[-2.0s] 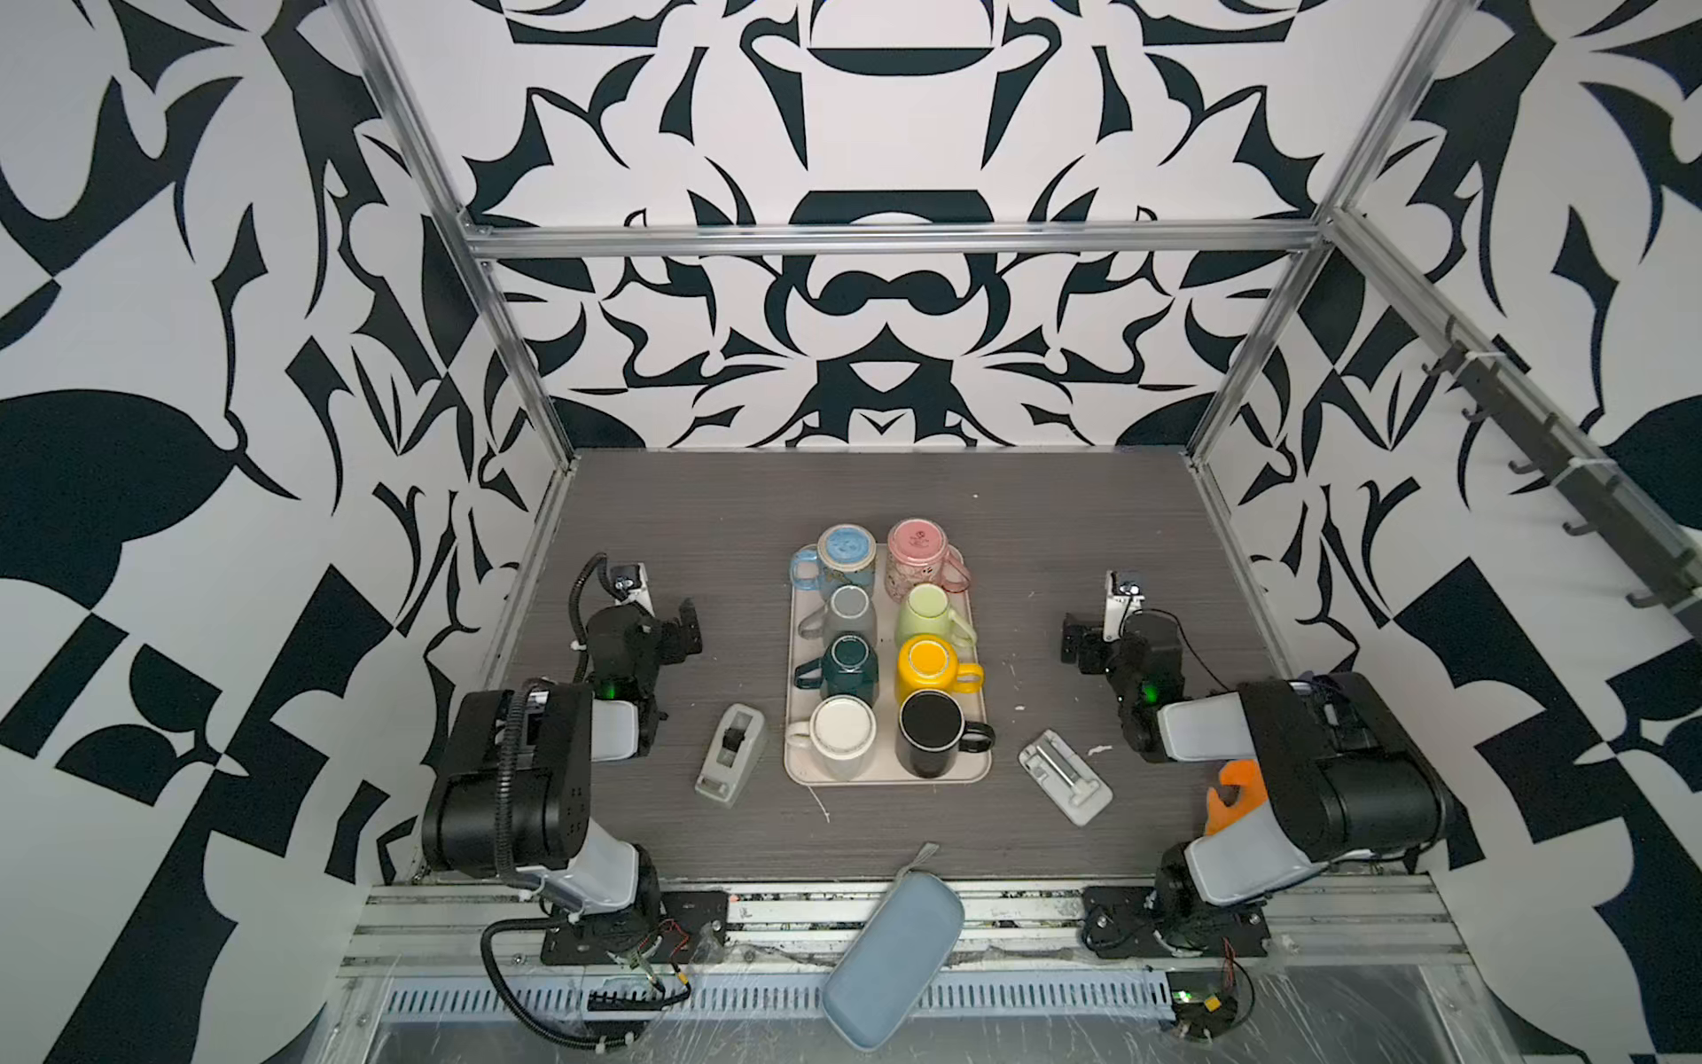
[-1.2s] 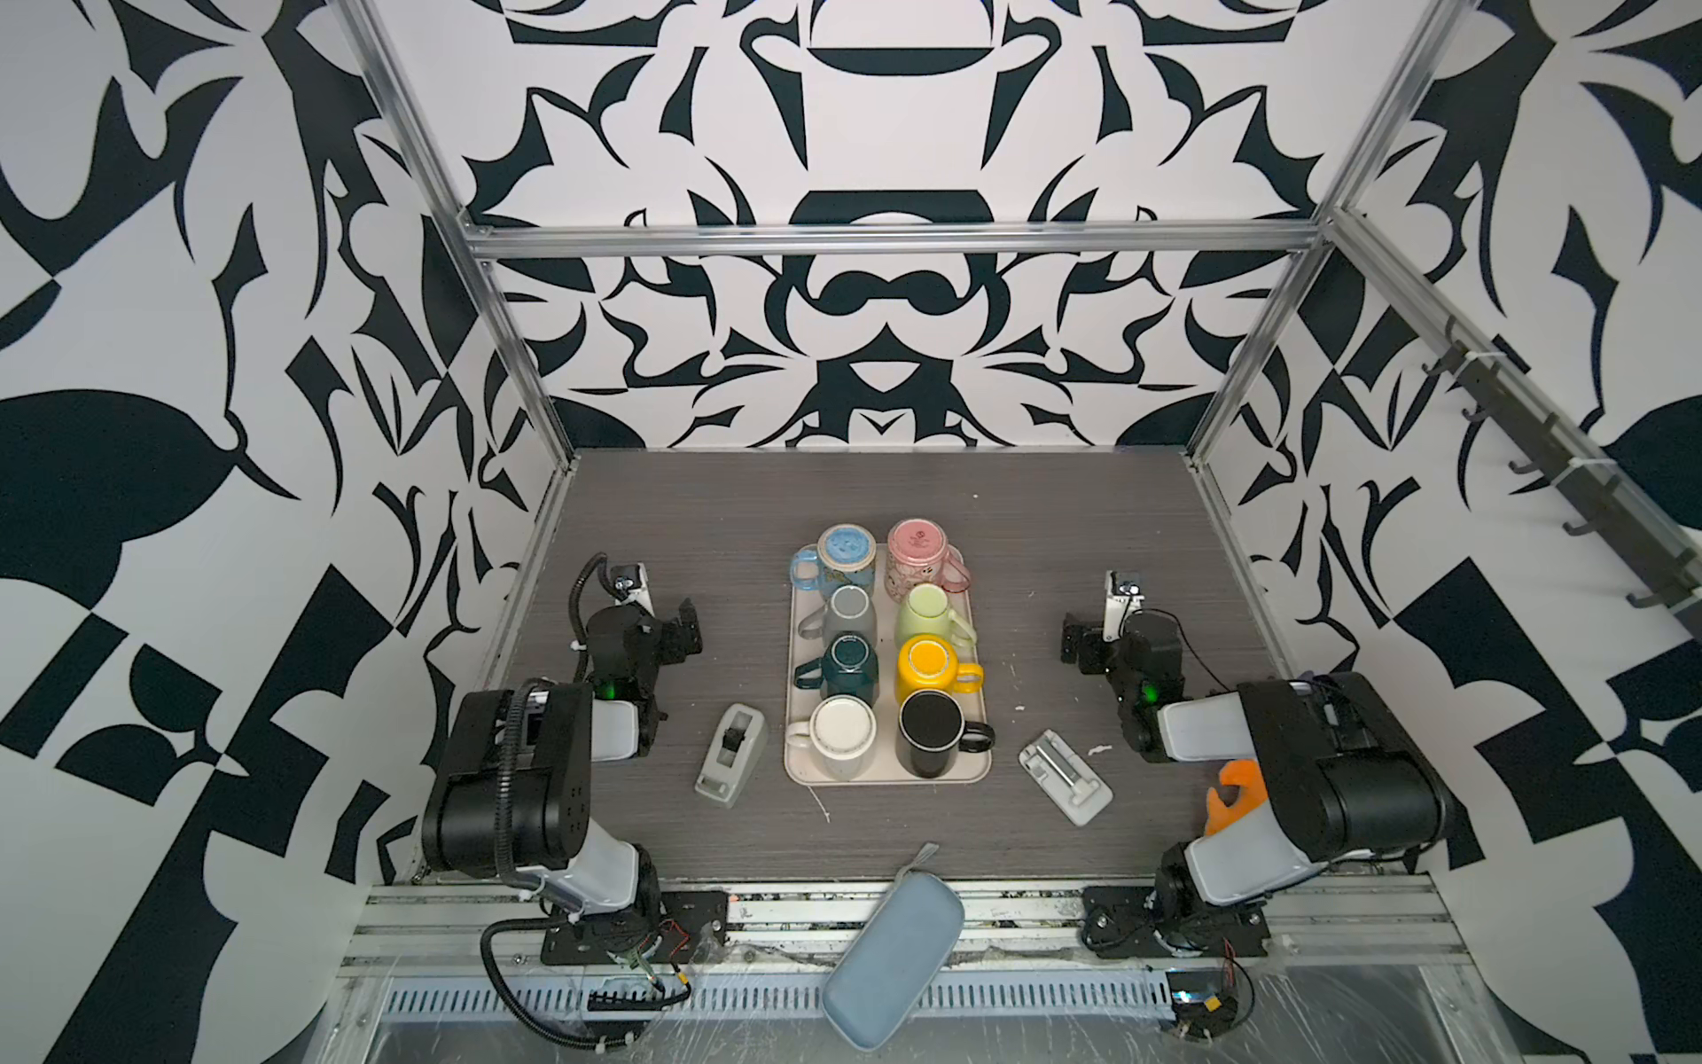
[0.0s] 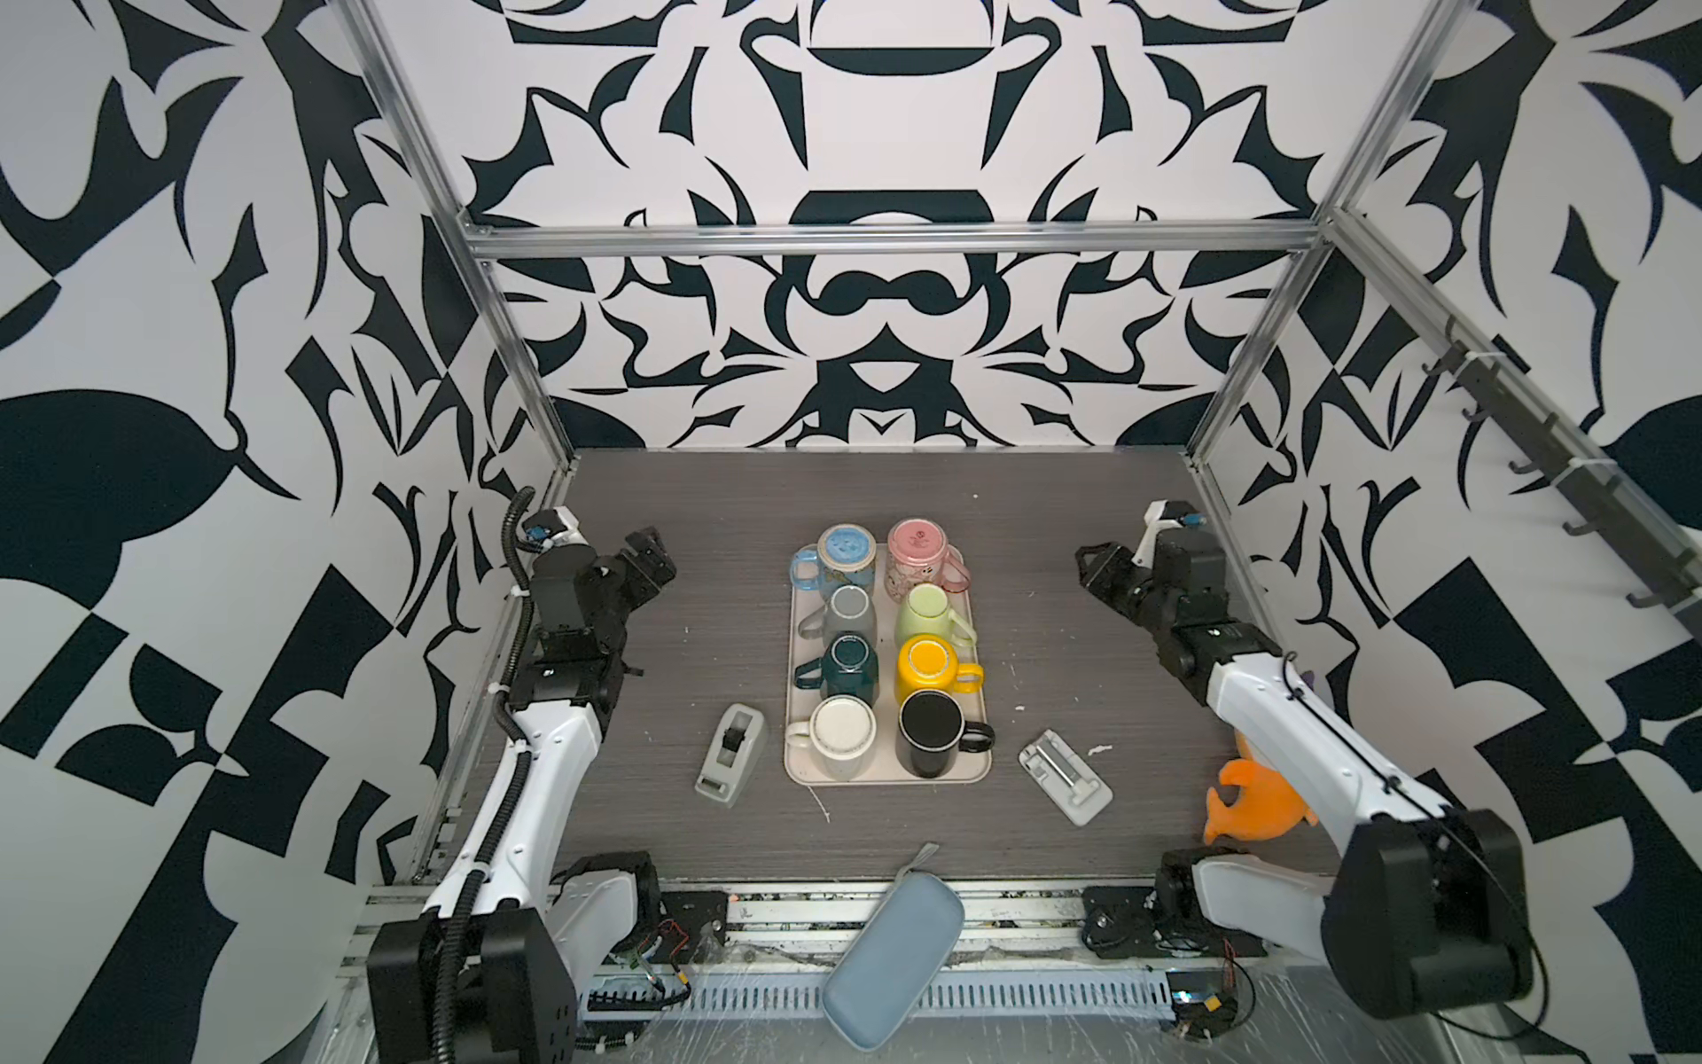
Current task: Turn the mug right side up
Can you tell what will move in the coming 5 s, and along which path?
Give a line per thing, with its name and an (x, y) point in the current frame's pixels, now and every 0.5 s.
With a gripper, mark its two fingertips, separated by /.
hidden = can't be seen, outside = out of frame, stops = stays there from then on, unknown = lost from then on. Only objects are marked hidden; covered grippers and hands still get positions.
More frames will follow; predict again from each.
robot's left gripper: (597, 566)/(651, 530) (611, 583)/(647, 531) (613, 592)/(641, 534) stops
robot's right gripper: (1076, 556)/(1089, 566) (1034, 571)/(1042, 593) (990, 576)/(992, 609) (971, 563)/(966, 595) (966, 543)/(966, 579) (952, 562)/(951, 599) (951, 556)/(949, 587) (960, 548)/(957, 569) (961, 538)/(957, 562) (958, 527)/(952, 550) (954, 527)/(950, 541)

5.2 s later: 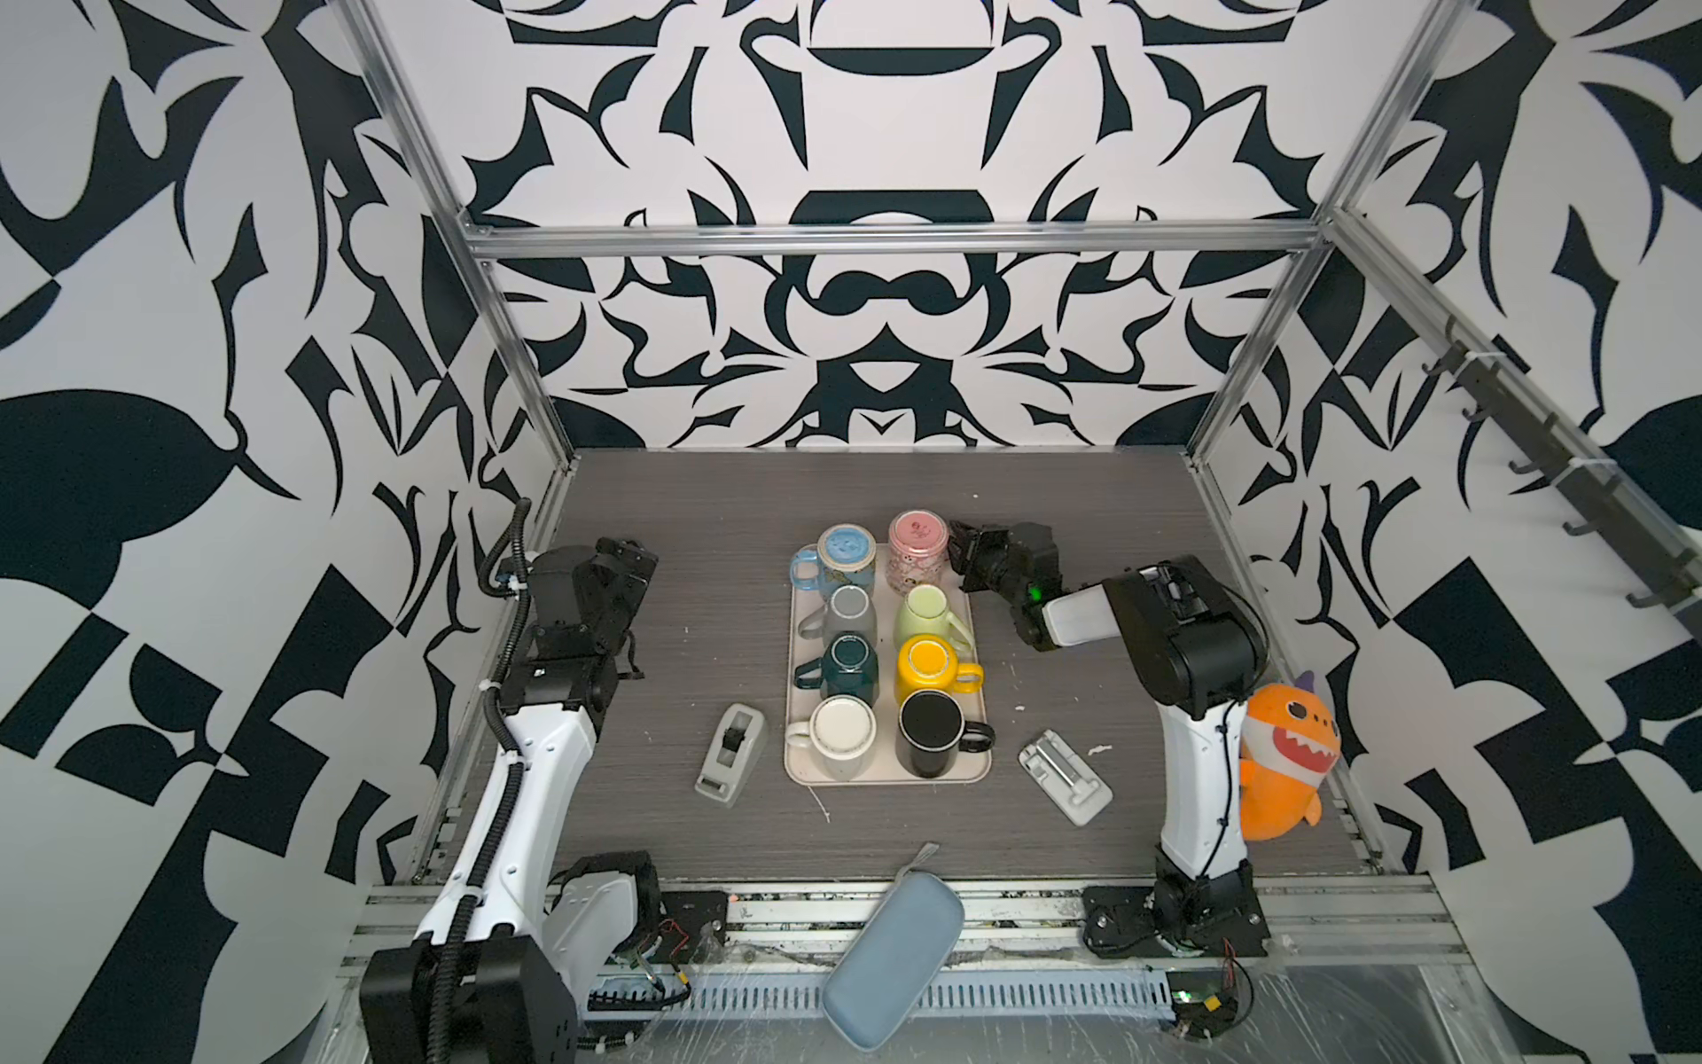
pink patterned mug: (920, 548) (920, 546) (920, 539) (933, 528) (957, 513) (953, 510) (949, 508) (926, 510) (927, 505) (922, 502) (913, 498)
robot's left gripper: (607, 602)/(632, 541) (606, 602)/(631, 541) (604, 600)/(629, 539) (617, 588)/(645, 533) (650, 534)/(682, 491) (739, 463)/(772, 441) (786, 424)/(816, 420) (843, 465)/(870, 478) (852, 498)/(879, 514) (863, 518)/(883, 530) (870, 527)/(878, 532)
robot's right gripper: (951, 529)/(948, 539) (946, 520)/(945, 523) (944, 502)/(944, 503) (941, 482)/(941, 482) (939, 474)/(939, 474) (916, 508)/(917, 507) (895, 552)/(895, 552) (872, 551)/(872, 551) stops

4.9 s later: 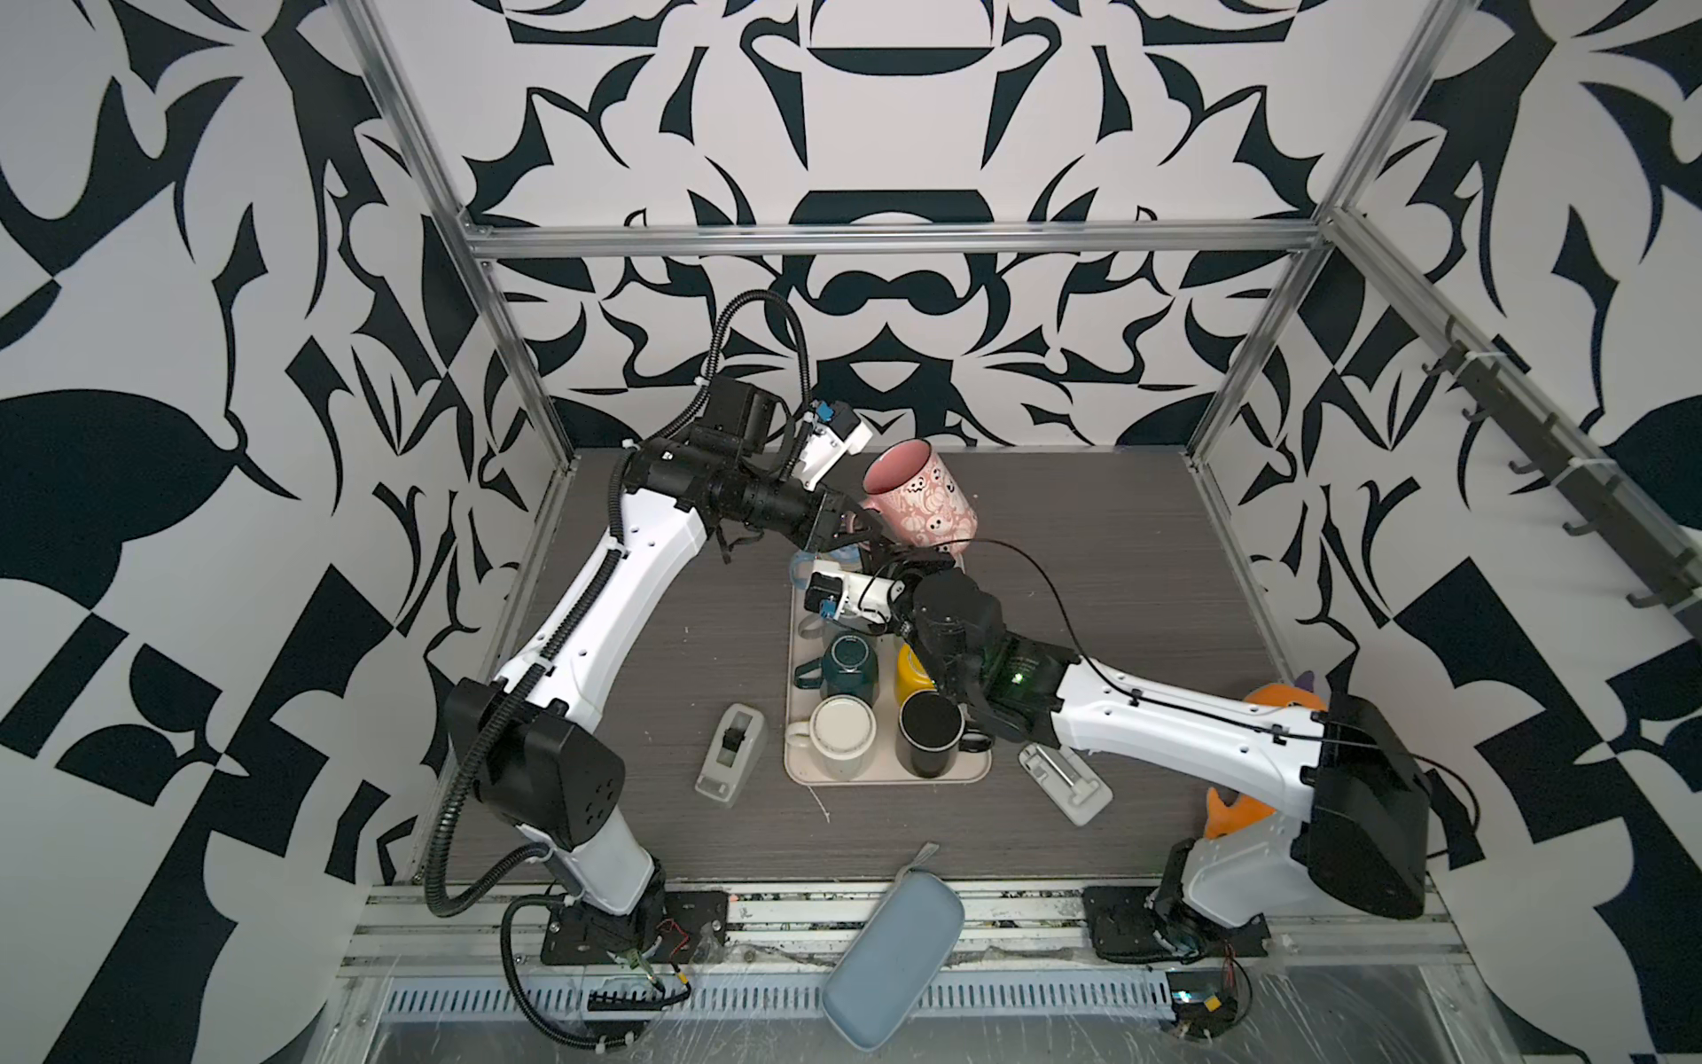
pink patterned mug: (918, 500) (893, 489) (868, 478) (817, 453) (747, 447) (731, 467) (729, 485) stops
robot's left gripper: (870, 526)/(877, 530) (873, 525)/(882, 529) (849, 517)/(860, 520) (792, 471)/(805, 473) (733, 479)/(745, 479) (719, 493)/(731, 492) (723, 508)/(734, 507) (721, 504)/(733, 502) (706, 504)/(742, 498) (689, 478)/(730, 457) (769, 555)/(775, 513)
robot's right gripper: (869, 542)/(869, 542) (874, 544)/(875, 542) (892, 528)/(907, 508) (936, 523)/(959, 504) (988, 535)/(1018, 522) (996, 550)/(1027, 541) (991, 558)/(1022, 550) (991, 563)/(1022, 555) (991, 566)/(1022, 559) (975, 570)/(1004, 566) (982, 550)/(1008, 552)

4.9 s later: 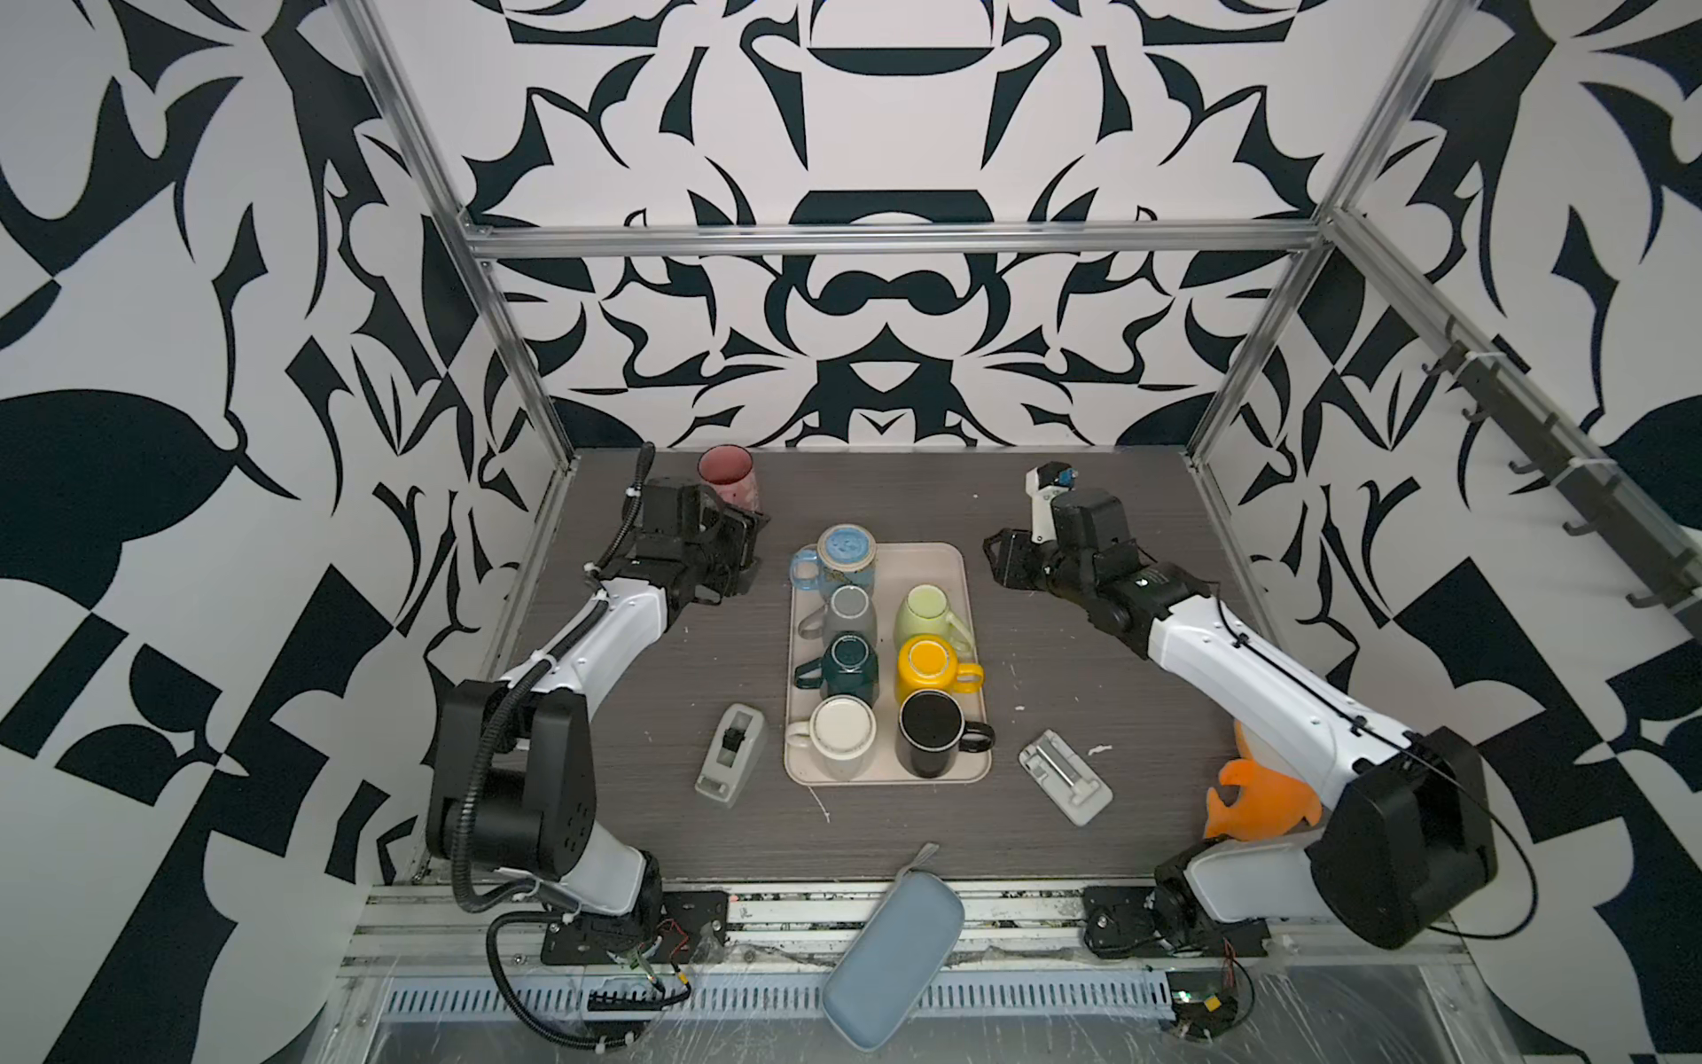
light blue butterfly mug: (843, 559) (843, 559) (843, 559) (843, 559) (843, 559) (843, 559) (846, 555) (843, 540) (839, 500) (855, 495) (871, 491)
robot's left gripper: (761, 556)/(769, 515) (801, 567)/(799, 524) (798, 571)/(792, 529) (804, 569)/(796, 530) (808, 564)/(801, 532) (811, 557)/(807, 538) (814, 543)/(811, 529) (813, 519)/(813, 505) (819, 470)/(825, 461) (866, 486)/(879, 489) (879, 509)/(894, 518)
robot's right gripper: (982, 550)/(1008, 552) (991, 545)/(1017, 550) (998, 543)/(1024, 548) (1002, 546)/(1028, 551) (1003, 546)/(1028, 552) (1004, 546)/(1028, 551) (1005, 546)/(1028, 551) (1005, 546)/(1028, 551) (1001, 547)/(1019, 551) (978, 524)/(993, 526) (954, 495)/(966, 497)

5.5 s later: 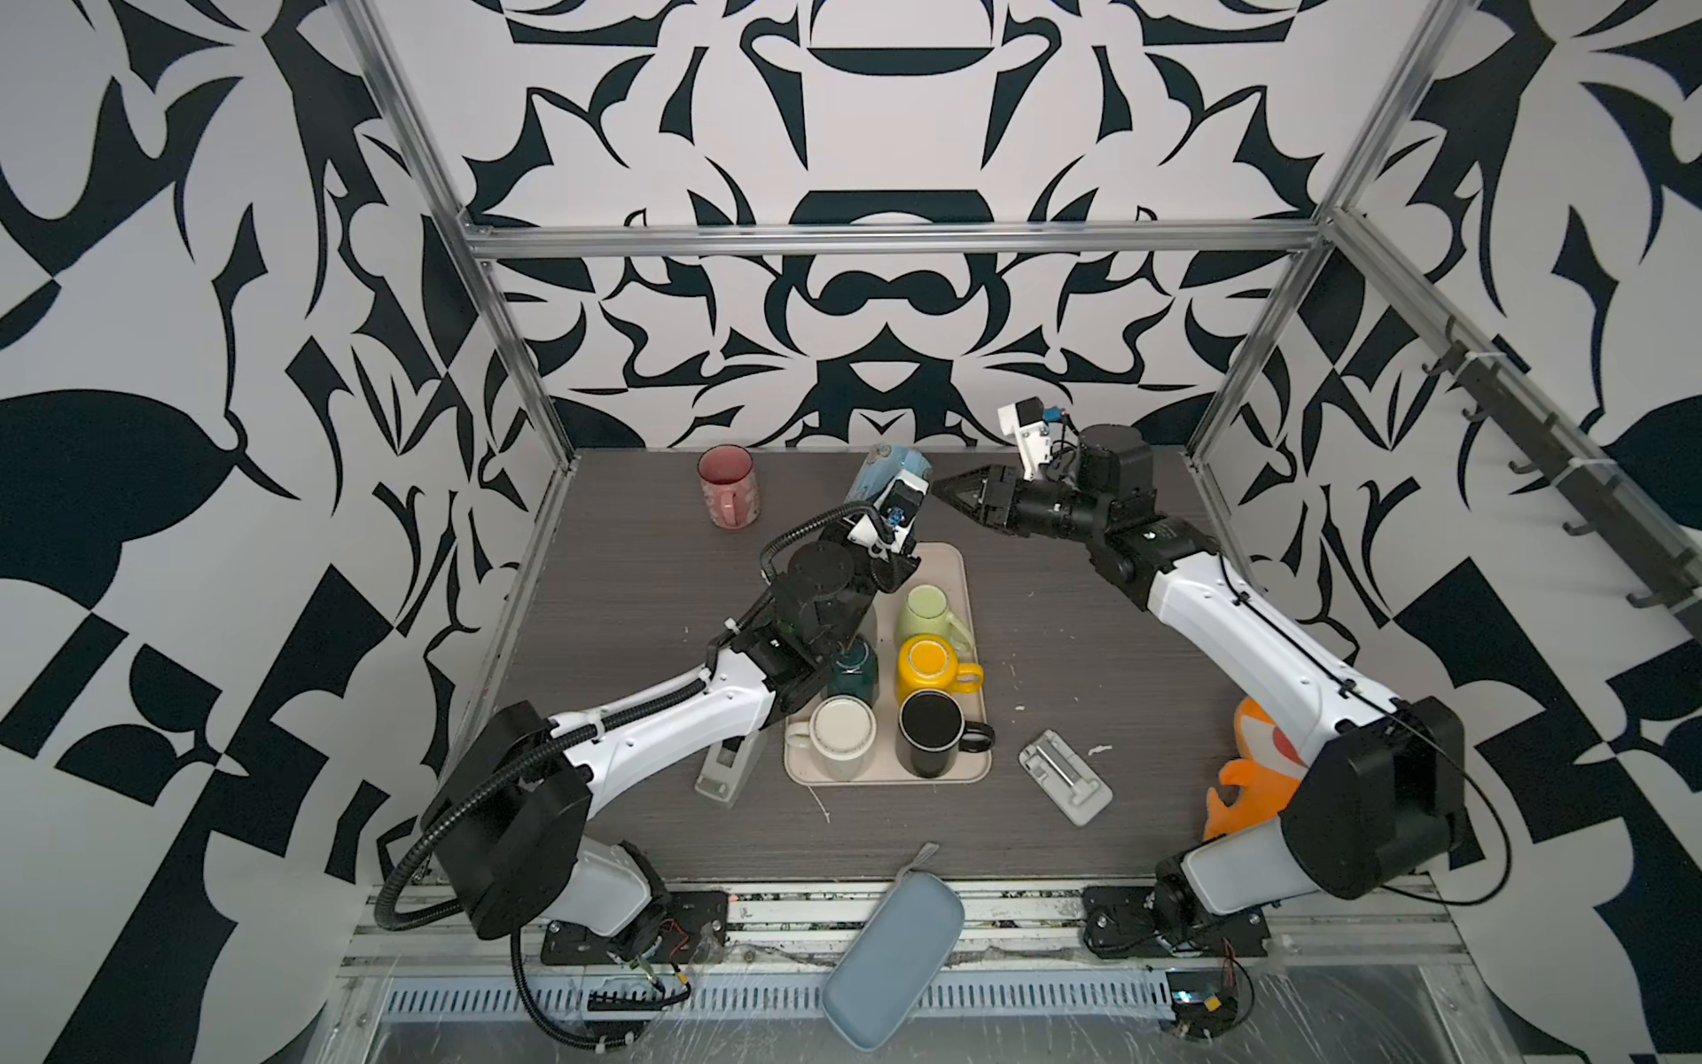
light blue butterfly mug: (886, 487) (885, 475) (888, 465) (891, 460) (892, 460) (893, 460) (895, 460) (901, 467) (906, 470) (918, 449) (927, 430)
robot's left gripper: (892, 477)/(907, 485) (903, 473)/(918, 481) (911, 464)/(924, 472) (924, 458)/(934, 465) (928, 458)/(937, 466) (932, 460)/(940, 468) (941, 465)/(947, 473) (945, 472)/(950, 480) (946, 469)/(955, 485) (938, 464)/(951, 486) (893, 439)/(922, 461)
robot's right gripper: (936, 493)/(947, 497) (934, 487)/(944, 493) (935, 486)/(945, 493) (948, 465)/(957, 476) (955, 436)/(962, 451) (945, 453)/(953, 471) (940, 451)/(945, 465) (939, 465)/(941, 470) (947, 469)/(949, 474) (952, 450)/(954, 456) (964, 423)/(966, 428)

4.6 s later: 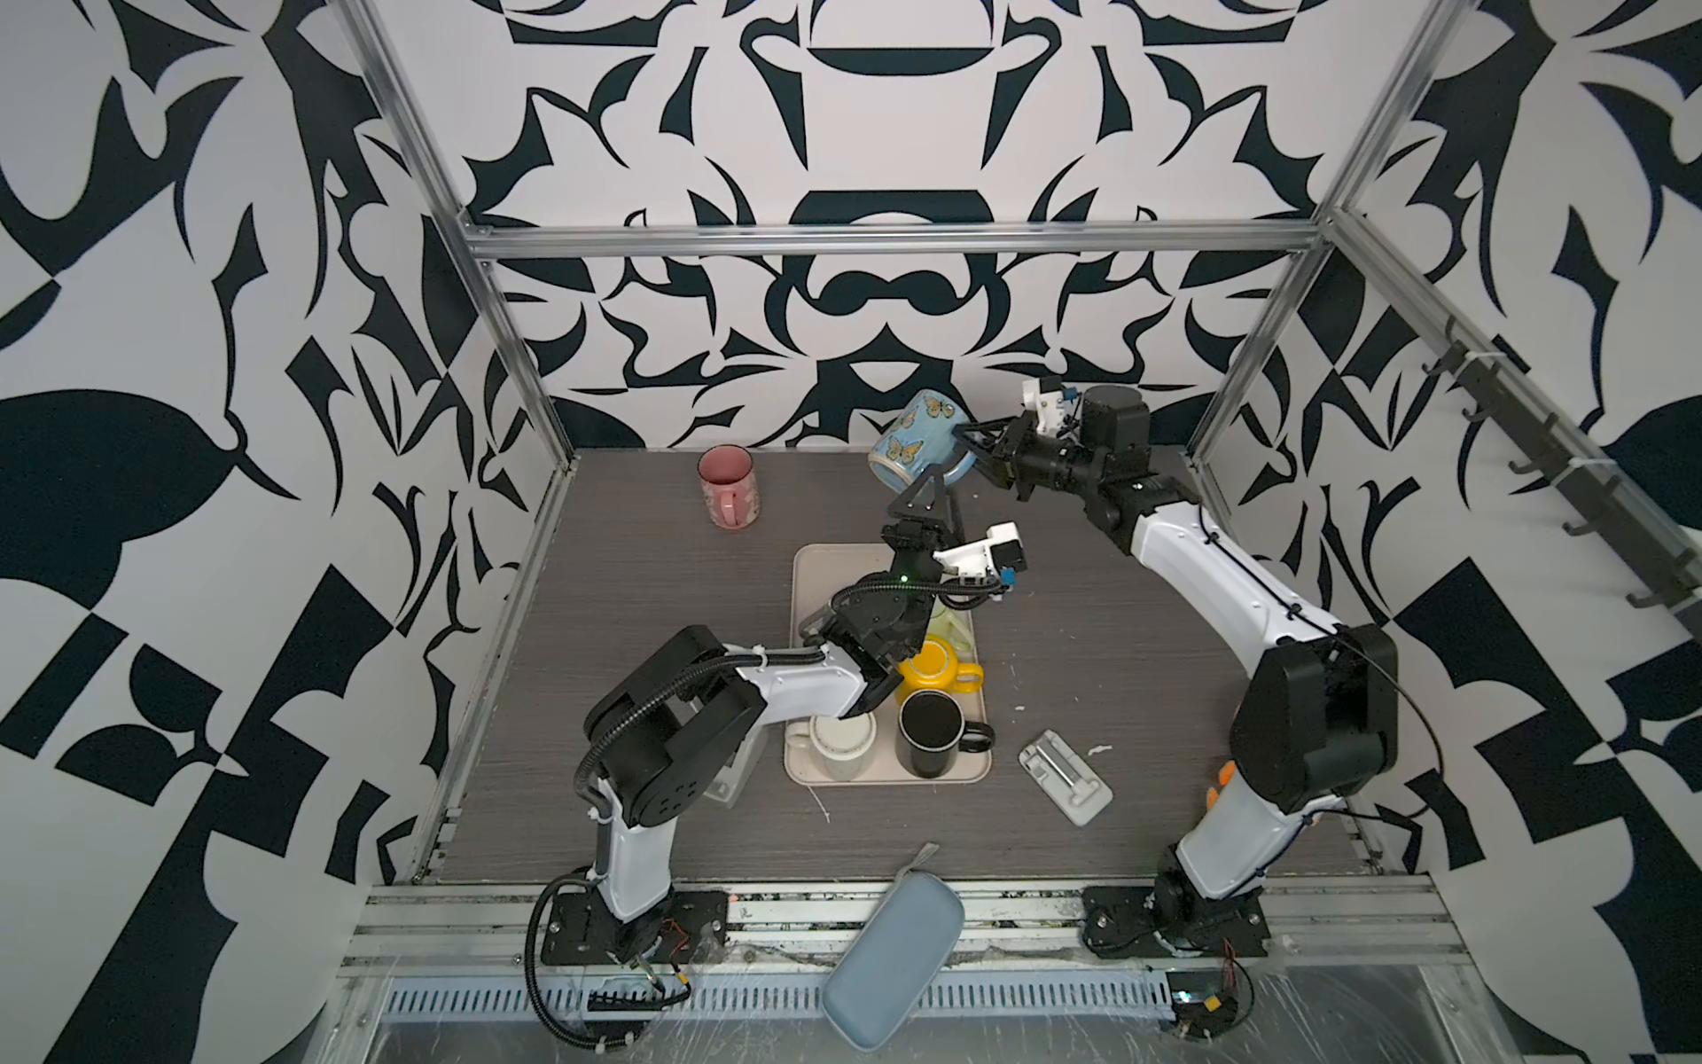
light blue butterfly mug: (920, 444) (929, 426) (891, 434) (830, 484) (827, 492) (813, 484) (799, 483) stops
robot's left gripper: (934, 463)/(948, 484) (878, 432)/(912, 455) (757, 408)/(810, 420) (751, 455)/(794, 455) (752, 484)/(793, 482) (742, 492)/(784, 489) (734, 499)/(777, 496) (731, 506)/(774, 502) (730, 515)/(772, 510) stops
robot's right gripper: (958, 442)/(960, 448) (963, 421)/(965, 426) (908, 428)/(913, 431) (842, 482)/(848, 481) (831, 489)/(837, 488) (814, 484)/(820, 482) (798, 487)/(804, 485) (791, 492)/(797, 490) (786, 501)/(795, 499) (778, 523)/(796, 517) (785, 502)/(813, 493)

